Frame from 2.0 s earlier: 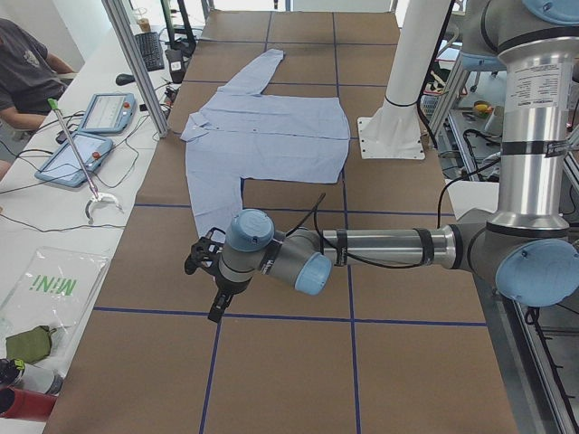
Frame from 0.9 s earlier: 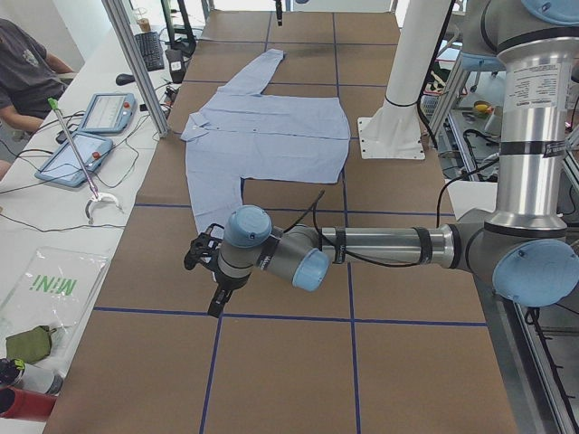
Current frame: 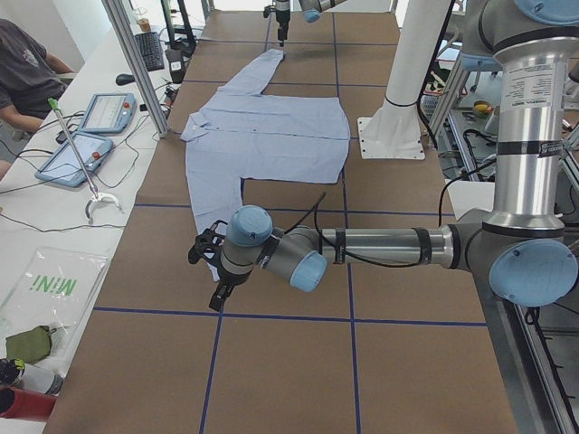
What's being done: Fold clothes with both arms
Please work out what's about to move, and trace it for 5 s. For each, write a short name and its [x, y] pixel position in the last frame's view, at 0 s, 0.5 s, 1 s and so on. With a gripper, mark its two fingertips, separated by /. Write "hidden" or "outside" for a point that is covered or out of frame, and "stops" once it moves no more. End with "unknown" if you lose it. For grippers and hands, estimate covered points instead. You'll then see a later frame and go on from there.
robot's right gripper: [283, 47]/[286, 40] [280, 52]/[285, 47] [280, 53]/[284, 49] [281, 54]/[285, 51] [284, 53]/[285, 52] [281, 50]/[281, 50] [259, 52]/[259, 52] [243, 77]/[243, 77] [232, 101]/[232, 101] [232, 116]/[232, 116] [232, 121]/[232, 121]

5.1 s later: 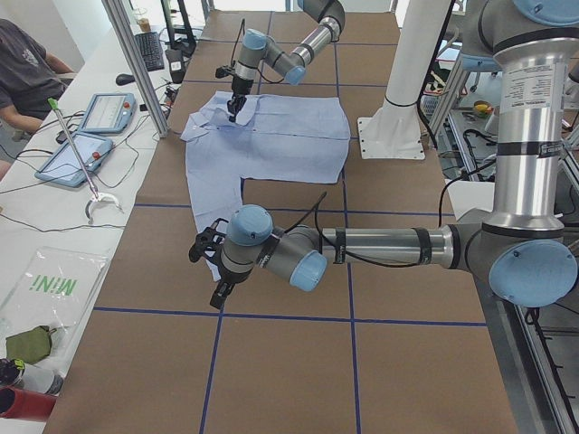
robot's left gripper: [219, 302]/[236, 274] [219, 301]/[236, 274] [220, 301]/[236, 274] [226, 288]/[240, 262] [235, 276]/[241, 250] [233, 270]/[234, 245] [230, 272]/[232, 246] [231, 276]/[232, 254] [233, 279]/[233, 261] [233, 276]/[233, 264] [233, 274]/[233, 265]
robot's right gripper: [232, 122]/[232, 122] [233, 125]/[233, 124] [231, 132]/[234, 130] [228, 131]/[239, 126] [239, 104]/[249, 100] [251, 79]/[259, 75] stops

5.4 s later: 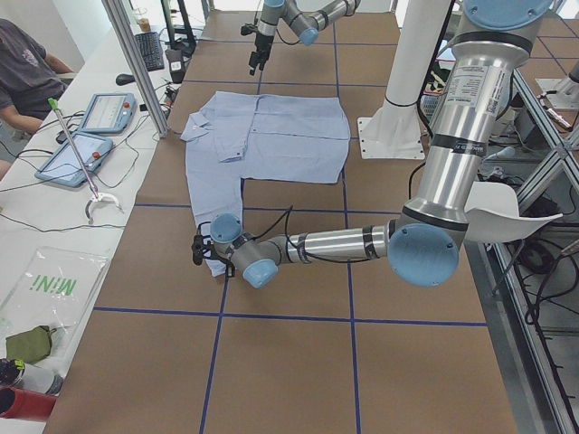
light blue long-sleeved shirt: [256, 152] [258, 148] [261, 144] [265, 138] stops
robot's left gripper: [232, 265]/[232, 265] [222, 212]/[222, 212] [237, 140]/[237, 140] [243, 92]/[243, 92] [256, 88]/[256, 87] [260, 88]/[259, 87] [265, 88]/[258, 75] [272, 96]/[265, 80] [278, 116]/[274, 98] [278, 124]/[277, 104] [276, 124]/[275, 104]
robot's right gripper: [253, 75]/[261, 71] [256, 70]/[265, 65] [264, 54]/[272, 49] [270, 45]/[276, 39] [270, 44]/[276, 39] [270, 44]/[277, 39] [273, 45]/[280, 39] [288, 58]/[296, 54] [314, 83]/[323, 80] [331, 95]/[340, 91] [332, 99]/[342, 95]

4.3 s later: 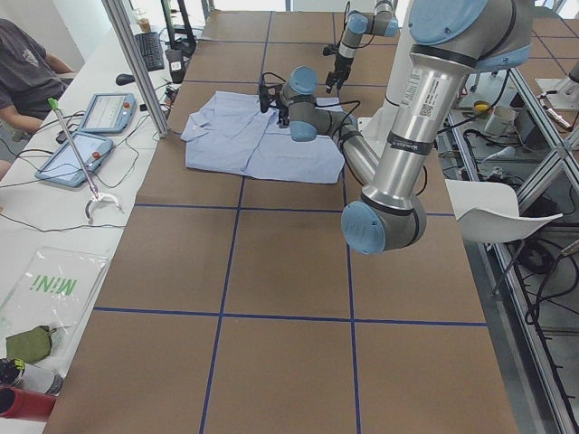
robot's left gripper: [279, 123]/[277, 103] [277, 124]/[275, 104] [276, 125]/[274, 104] [275, 126]/[273, 106] [275, 127]/[273, 107] [275, 128]/[273, 108] [284, 152]/[281, 132] [309, 176]/[304, 159] [320, 181]/[314, 166] [329, 184]/[323, 171] [331, 187]/[326, 175]
robot's right gripper: [328, 93]/[338, 89] [332, 97]/[342, 94] [333, 99]/[341, 96] [333, 100]/[340, 97] [334, 101]/[340, 98] [337, 99]/[337, 99] stops

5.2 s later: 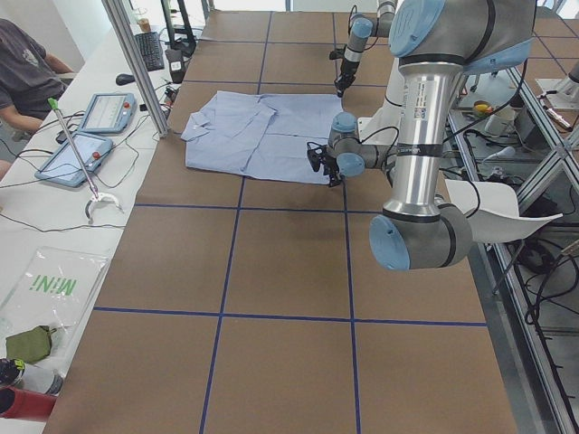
light blue long-sleeved shirt: [266, 137] [266, 137] [266, 137] [266, 137] [266, 136] [267, 135] [268, 134] [270, 133] [264, 133] [257, 133] [250, 132]
robot's left gripper: [331, 186]/[326, 175] [330, 186]/[326, 177] [331, 184]/[328, 179] [333, 185]/[330, 178] [333, 182]/[332, 181] [337, 173]/[337, 173] [354, 159]/[354, 159] [353, 148]/[353, 148] [325, 140]/[325, 140] [306, 137]/[306, 137] [281, 135]/[280, 135]
robot's right gripper: [340, 97]/[340, 97] [340, 97]/[340, 97] [340, 97]/[340, 97] [340, 97]/[340, 97] [339, 97]/[339, 97] [338, 95]/[338, 95] [339, 87]/[339, 87] [336, 83]/[336, 83] [314, 71]/[314, 71] [294, 50]/[294, 50] [274, 51]/[274, 51]

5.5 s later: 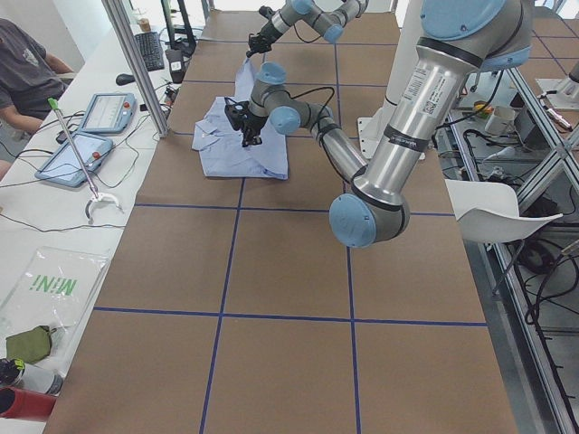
robot's left gripper: [245, 146]/[245, 146] [227, 155]/[227, 155] [220, 162]/[220, 162] [215, 168]/[215, 167] [207, 174]/[206, 172] [198, 173]/[196, 162] [200, 166]/[198, 155] [201, 166]/[199, 155] [201, 168]/[199, 156] [201, 170]/[199, 158] [202, 174]/[200, 162]
robot's right gripper: [248, 56]/[248, 56] [233, 69]/[234, 69] [225, 82]/[225, 82] [223, 89]/[223, 89] [223, 91]/[224, 91] [216, 85]/[223, 86] [242, 88]/[249, 90] [263, 91]/[270, 92] [272, 92]/[280, 92] [273, 95]/[285, 95] [274, 97]/[281, 97]

